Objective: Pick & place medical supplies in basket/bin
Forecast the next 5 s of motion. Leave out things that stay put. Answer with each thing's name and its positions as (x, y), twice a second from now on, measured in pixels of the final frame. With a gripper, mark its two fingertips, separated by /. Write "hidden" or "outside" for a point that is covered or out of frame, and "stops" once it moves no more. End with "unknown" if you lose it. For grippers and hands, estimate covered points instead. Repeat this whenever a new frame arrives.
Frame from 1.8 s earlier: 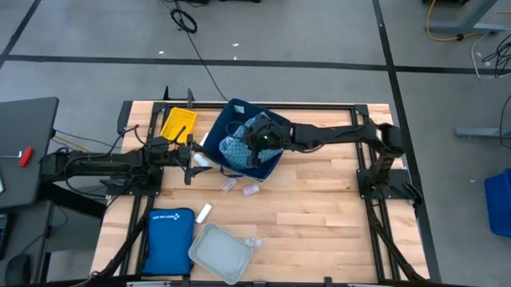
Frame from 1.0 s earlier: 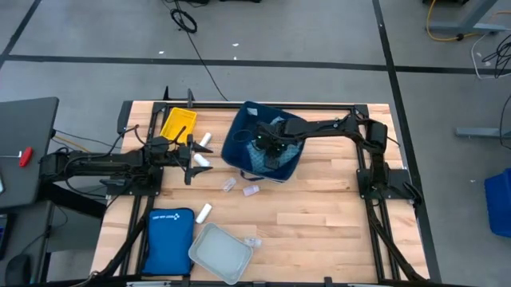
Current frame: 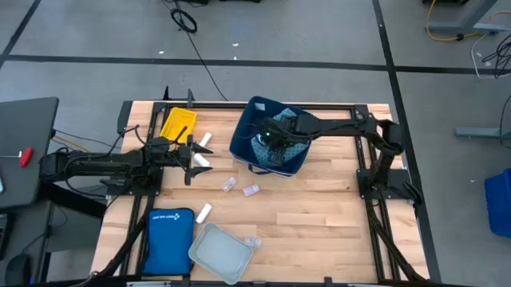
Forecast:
white gauze roll: (205, 140) (205, 140) (205, 140) (205, 140) hidden (205, 140) (205, 140) (206, 141) (206, 141) hidden (209, 120)
robot's left gripper: (213, 153)/(213, 167) (213, 153)/(213, 167) (213, 150)/(213, 165) (219, 144)/(221, 157) (228, 138)/(233, 150) (216, 130)/(224, 139) (206, 133)/(215, 141) (205, 139)/(214, 147) (208, 142)/(210, 144) (221, 133)/(223, 134) (212, 120)/(213, 122)
robot's right gripper: (273, 146)/(276, 139) (252, 147)/(254, 137) (250, 175)/(248, 164) (279, 191)/(277, 180) (283, 190)/(282, 179) (284, 183)/(284, 172) (284, 180)/(284, 170) stops

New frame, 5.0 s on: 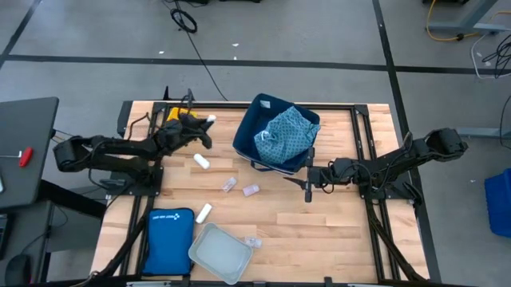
white gauze roll: (209, 120) (191, 114) (185, 117) (185, 119) hidden hidden (188, 128) stops
white gauze roll: (201, 161) (201, 161) (201, 161) (201, 161) (201, 161) (201, 161) (201, 161) (201, 161) hidden hidden (228, 169)
robot's left gripper: (212, 120)/(213, 122) (191, 115)/(193, 115) (183, 118)/(185, 118) (180, 118)/(189, 120) (197, 117)/(205, 123) (209, 138)/(212, 148) (205, 151)/(206, 165) (204, 156)/(202, 169) (204, 156)/(202, 169) (204, 161)/(203, 165) (215, 167)/(215, 169)

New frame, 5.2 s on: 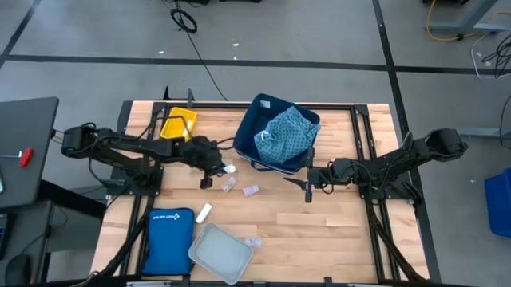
white gauze roll: (228, 169) (222, 151) (204, 123) (188, 113) (185, 115) stops
robot's left gripper: (228, 169)/(227, 171) (226, 150)/(227, 152) (201, 121)/(203, 122) (189, 117)/(191, 117) (186, 119)/(188, 119) (183, 118)/(190, 119) (181, 117)/(190, 117) (201, 116)/(209, 120) (218, 135)/(224, 142) (224, 172)/(224, 181) (207, 189)/(209, 199)

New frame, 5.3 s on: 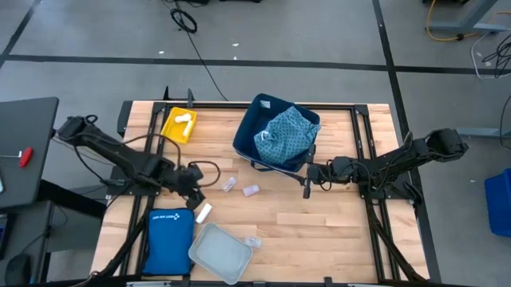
white gauze roll: (204, 213) (204, 213) hidden hidden hidden hidden hidden hidden (245, 195) (236, 163) (216, 130)
robot's left gripper: (200, 188)/(205, 198) (198, 203)/(203, 214) (198, 204)/(203, 215) (190, 185)/(195, 193) (198, 183)/(203, 193) (194, 188)/(201, 197) (197, 188)/(199, 191) (220, 188)/(221, 190) (245, 194)/(245, 196) (238, 164)/(238, 166) (217, 131)/(219, 132)

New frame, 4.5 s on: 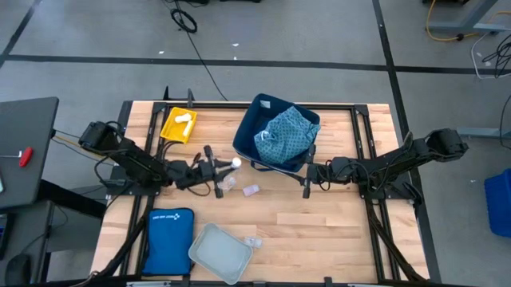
white gauze roll: (236, 163) (216, 130) (201, 116) (192, 111) (192, 114) (187, 112) (179, 113) (181, 117) stops
robot's left gripper: (238, 164)/(238, 166) (217, 131)/(219, 132) (202, 119)/(204, 119) (192, 115)/(194, 115) (193, 119)/(195, 119) (190, 115)/(192, 116) (180, 118)/(182, 118) (178, 118)/(185, 119) (193, 108)/(201, 111) (221, 124)/(226, 132) (226, 138)/(230, 150)
robot's right gripper: (283, 172)/(285, 163) (283, 172)/(285, 162) (283, 172)/(285, 162) (283, 173)/(285, 163) (283, 173)/(285, 163) (283, 172)/(285, 163) (284, 172)/(285, 162) (284, 172)/(285, 163) (283, 171)/(284, 162) (268, 187)/(267, 177) (256, 198)/(253, 184)

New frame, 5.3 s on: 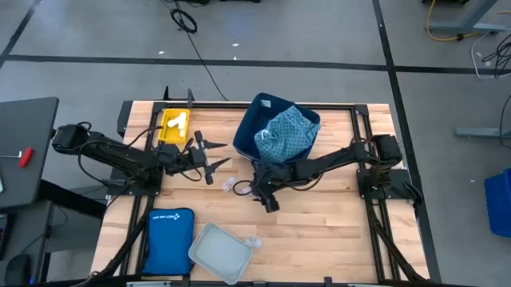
pale pink wrapped bandage roll: (251, 190) (250, 192) (250, 193) (250, 195) (239, 222) (240, 241) (237, 250) (236, 256) (234, 261) stops
robot's left gripper: (227, 145)/(230, 157) (229, 150)/(231, 163) (229, 150)/(231, 163) (229, 151)/(231, 164) (229, 152)/(231, 165) (229, 153)/(231, 166) (230, 153)/(232, 166) (230, 154)/(232, 167) (230, 154)/(232, 167) (229, 157)/(230, 169) (226, 162)/(228, 173)
robot's right gripper: (253, 199)/(250, 186) (252, 198)/(249, 185) (252, 197)/(250, 190) (251, 200)/(249, 194) (243, 224)/(239, 217) (245, 243)/(240, 236) (241, 253)/(236, 247) (241, 253)/(236, 246) (240, 252)/(233, 242) (242, 229)/(240, 221) (233, 241)/(229, 233)

